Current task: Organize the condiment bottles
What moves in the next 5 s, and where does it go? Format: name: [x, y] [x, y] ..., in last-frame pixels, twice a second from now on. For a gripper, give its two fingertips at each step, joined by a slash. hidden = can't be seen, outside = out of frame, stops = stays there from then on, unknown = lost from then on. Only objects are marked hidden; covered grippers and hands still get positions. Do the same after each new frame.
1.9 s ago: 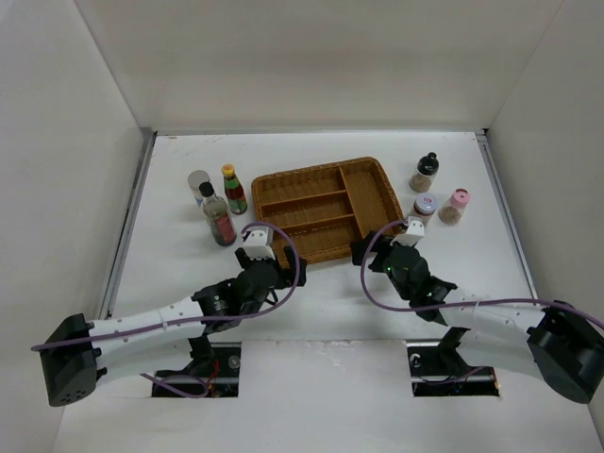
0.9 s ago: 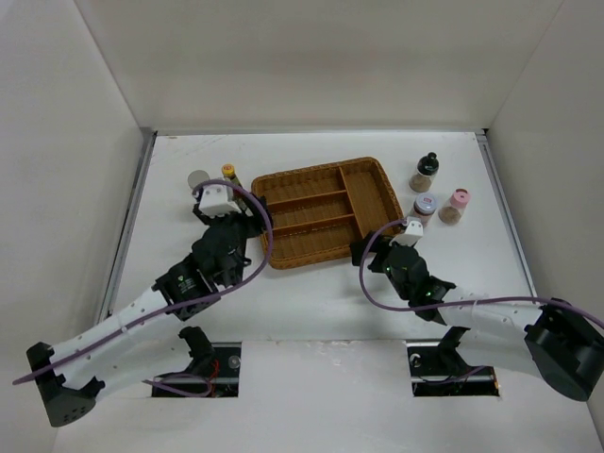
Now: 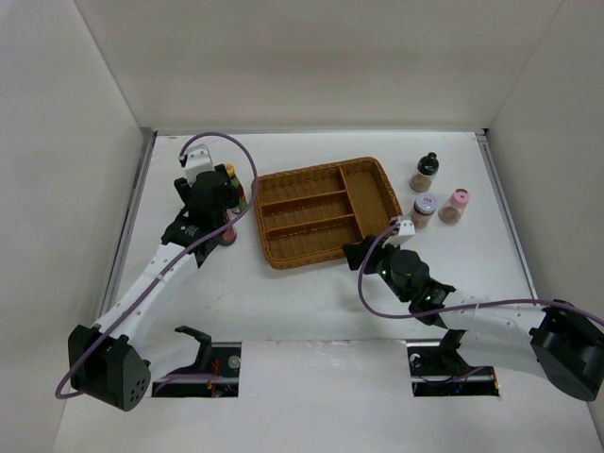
tall glass bottle with red label: [218, 217] [218, 217] [233, 201] [279, 171] [316, 154] [326, 158] [329, 164] stops
robot's left gripper: [201, 194]/[222, 187] [202, 190]/[214, 187] [215, 163]/[229, 161] [277, 126]/[290, 126] [314, 116]/[325, 116] [323, 122]/[334, 123] [321, 137]/[337, 137] [299, 131]/[334, 131] [221, 164]/[245, 158] [219, 177]/[241, 173] [222, 172]/[236, 168]
robot's right gripper: [343, 245]/[360, 244] [343, 246]/[360, 244] [345, 244]/[370, 242] [359, 236]/[385, 237] [363, 240]/[388, 242] stops

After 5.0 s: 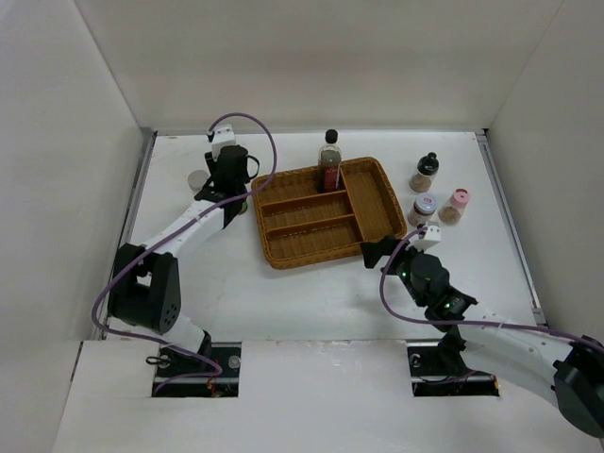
yellow-capped sauce bottle: [235, 191] hidden hidden hidden hidden hidden [272, 183] stops
silver-lidded jar with blue label: [202, 190] [202, 190] [202, 190] [202, 190] [202, 190] [202, 190] [202, 190] hidden hidden [245, 208] [269, 205]
robot's left gripper: [223, 171]/[235, 168] [233, 169]/[245, 167] [266, 131]/[279, 131] [272, 147]/[284, 147] [268, 163]/[280, 162] [252, 164]/[282, 160] [201, 171]/[233, 156] [186, 192]/[213, 176] [190, 184]/[206, 174] [209, 189]/[230, 180] [253, 189]/[275, 186]

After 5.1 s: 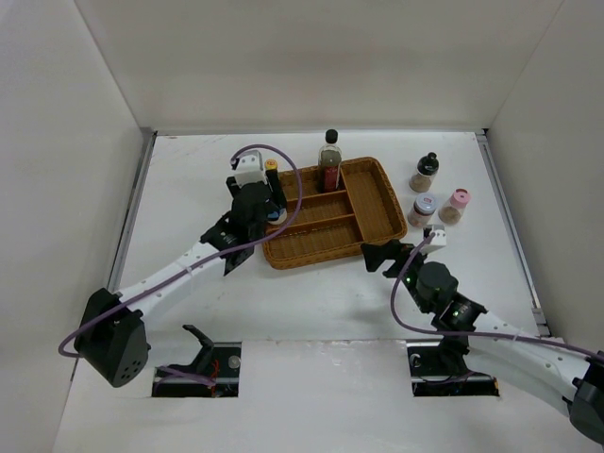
short white-lidded jar: [422, 210] [422, 210] [422, 210] hidden [422, 210] hidden hidden [310, 240] [287, 240] stops
robot's left gripper: [255, 187]/[276, 184] [264, 193]/[284, 191] [266, 196]/[300, 194] [241, 204]/[277, 199] [211, 236]/[242, 223] [217, 238]/[245, 224] [215, 238]/[242, 224] stops
robot's right gripper: [362, 244]/[387, 245] [361, 242]/[387, 244] [363, 228]/[389, 231] [394, 194]/[415, 201] [415, 198]/[445, 211] [416, 201]/[437, 210] [404, 183]/[427, 189] [294, 231]/[316, 224] [274, 240]/[295, 231] [269, 235]/[298, 224] [398, 162]/[429, 173]

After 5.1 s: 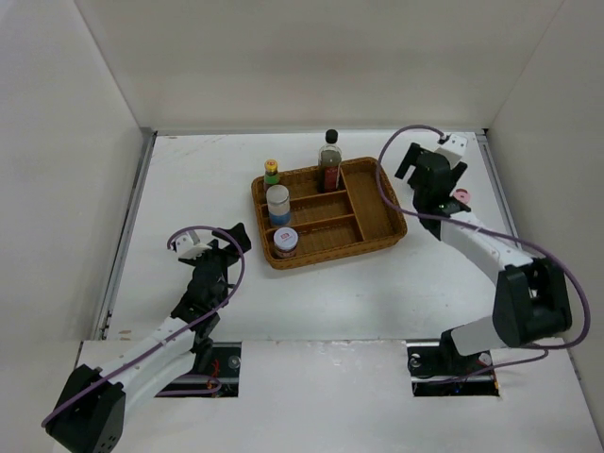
black-capped spice shaker: hidden [424, 174] [415, 167] [385, 157] [365, 168] [362, 172] stops
pink-capped spice shaker: [454, 208] [454, 208] [454, 208] hidden [454, 208] [454, 208] [454, 208] [454, 208] [421, 200] [383, 204] [376, 221]
robot's right gripper: [407, 162]/[438, 174] [415, 156]/[443, 167] [419, 165]/[439, 172] [376, 144]/[399, 148] [357, 162]/[378, 164] [354, 160]/[379, 163] [437, 161]/[466, 176] [452, 194]/[472, 206] [426, 173]/[443, 180] [379, 203]/[397, 205] [366, 210]/[396, 213]

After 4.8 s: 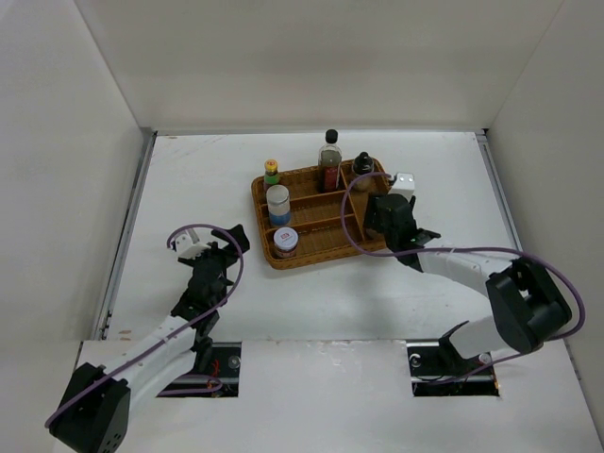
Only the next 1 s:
robot's right gripper: [369, 211]/[393, 213] [414, 192]/[441, 206] [445, 221]/[459, 244]

